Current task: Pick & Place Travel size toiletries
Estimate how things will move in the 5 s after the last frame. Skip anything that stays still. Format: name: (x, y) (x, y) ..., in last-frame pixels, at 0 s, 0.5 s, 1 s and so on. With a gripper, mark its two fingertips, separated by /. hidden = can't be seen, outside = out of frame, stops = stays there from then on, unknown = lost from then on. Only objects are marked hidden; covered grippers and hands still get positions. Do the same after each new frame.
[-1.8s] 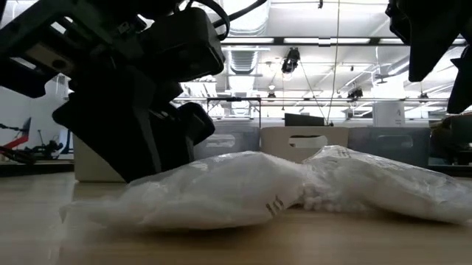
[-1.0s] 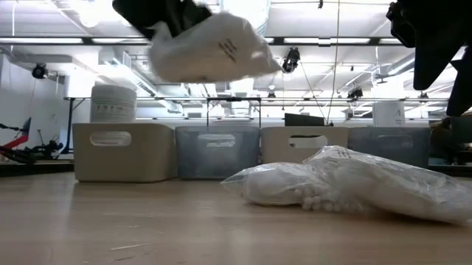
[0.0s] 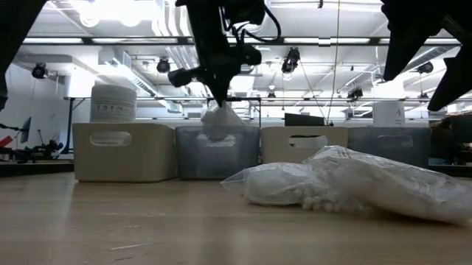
clear bag of white toiletries with small black writing: (221, 126) (217, 153) stops
robot's left gripper: (222, 103)/(221, 104) (219, 131)/(216, 132) (229, 125)/(214, 133) (233, 81)/(216, 94) (232, 29)/(209, 23) (226, 9)/outside (222, 5)/outside (219, 1)/outside (219, 2)/outside (218, 3)/outside (214, 8)/outside
robot's right gripper: (389, 81)/(431, 110) (390, 81)/(431, 109) (392, 78)/(436, 109) (409, 65)/(444, 106) (443, 96)/(453, 135) outside (429, 62)/outside (354, 70)/outside (399, 25)/outside outside/(450, 107) outside/(434, 151)

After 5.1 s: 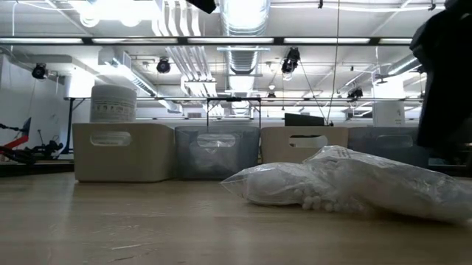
clear bag labeled Vanity Pack: (389, 184) (348, 174) (348, 176) (348, 176) (348, 176) (348, 176) (352, 174) (357, 172) (359, 170) (358, 169) (333, 109)
clear bag of cotton swabs and pads: (296, 187) (288, 184) (286, 184) (286, 184) (286, 184) (286, 184) (287, 183) stops
robot's left gripper: (213, 8)/outside (213, 8)/outside (213, 9)/outside (218, 35)/outside (221, 17)/outside (306, 36)/outside (306, 160)/(323, 135) (302, 186)/(319, 176) (302, 186)/(318, 176) (302, 187)/(318, 177) (285, 105)/(298, 76)
robot's right gripper: outside/(425, 146) (341, 155)/(349, 134) (363, 82)/(397, 93) (382, 69)/(431, 95) (389, 139)/(411, 166) (399, 157)/(399, 189) (419, 145)/(394, 184) (407, 156)/(390, 197) (363, 129)/(373, 180) (373, 133)/(381, 166) (359, 118)/(360, 121)

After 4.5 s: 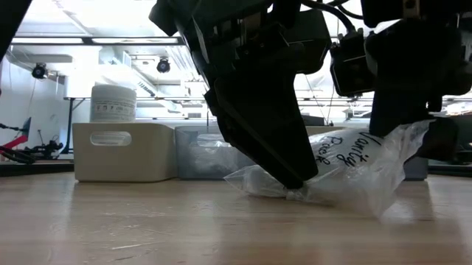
clear bag labeled Vanity Pack: (358, 169) (333, 109) (308, 49) (288, 1) hidden hidden hidden (273, 7) hidden hidden hidden
robot's left gripper: (302, 187)/(318, 177) (285, 105)/(298, 76) outside outside outside outside outside outside outside outside outside
robot's right gripper: (373, 133)/(381, 166) (359, 118)/(360, 121) (337, 37)/(338, 41) outside outside outside outside outside outside outside outside

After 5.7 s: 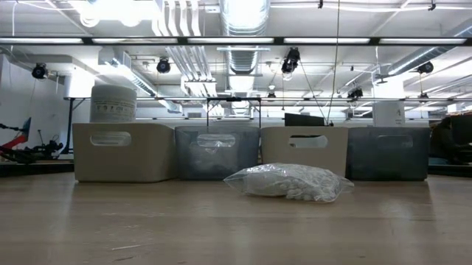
clear bag labeled Vanity Pack: hidden hidden (265, 16) (240, 69) (215, 128) (218, 149) stops
robot's left gripper: outside outside outside (156, 21)/(162, 1) (157, 34)/(164, 22) (163, 43)/(169, 32) (174, 46)/(178, 35) (186, 57)/(187, 44) (180, 44)/(181, 13) (119, 50)/(111, 2) (115, 92)/(108, 42)
robot's right gripper: outside outside outside (238, 58)/(238, 58) (217, 108)/(217, 108) (225, 128)/(230, 131) (249, 90)/(263, 101) (298, 84)/(310, 101) (306, 159)/(317, 170) (316, 172)/(323, 187) (331, 183)/(333, 186)

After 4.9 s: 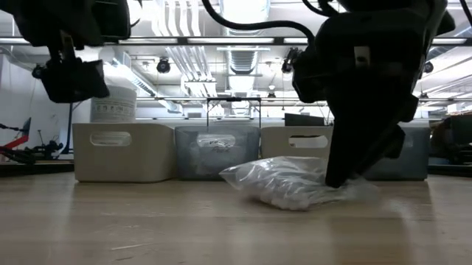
clear bag of cotton swabs and pads: (296, 183) (284, 158) (268, 73) (251, 51) (248, 47) (256, 55) (256, 54) (256, 54) (248, 75) (231, 90) (216, 99)
robot's left gripper: (107, 89)/(100, 38) (140, 78)/(124, 27) (187, 30)/outside (214, 20)/outside (249, 37)/outside (231, 54)/(240, 16) (251, 58)/(260, 16) (258, 47)/(262, 15) (261, 40)/(261, 39) (241, 57)/(242, 57) (219, 68)/(219, 68)
robot's right gripper: (331, 182)/(334, 187) (317, 163)/(317, 163) (298, 77)/(298, 77) (275, 44)/(275, 44) (274, 44)/(274, 44) (285, 52)/(285, 52) (285, 52)/(285, 52) (285, 51)/(285, 51) (285, 50)/(285, 51) (295, 6)/(297, 23) (318, 8)/(329, 28)

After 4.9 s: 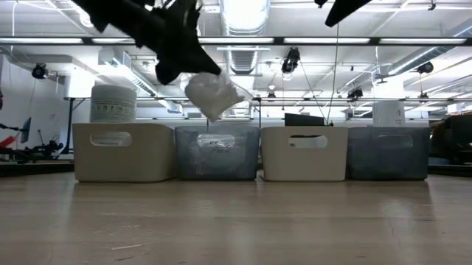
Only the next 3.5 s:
clear bag of cotton swabs and pads: (215, 94) (218, 118) (217, 144) stops
robot's left gripper: (220, 69)/(220, 69) (217, 94)/(217, 94) (223, 123)/(224, 122) (210, 128)/(218, 118) (183, 85)/(190, 70) (166, 33)/(168, 11) outside outside
robot's right gripper: (320, 6)/(329, 27) (311, 20)/(332, 38) (317, 26)/(338, 44) (322, 27)/(343, 46) (325, 26)/(341, 45) outside/(317, 2) outside outside/(386, 3)

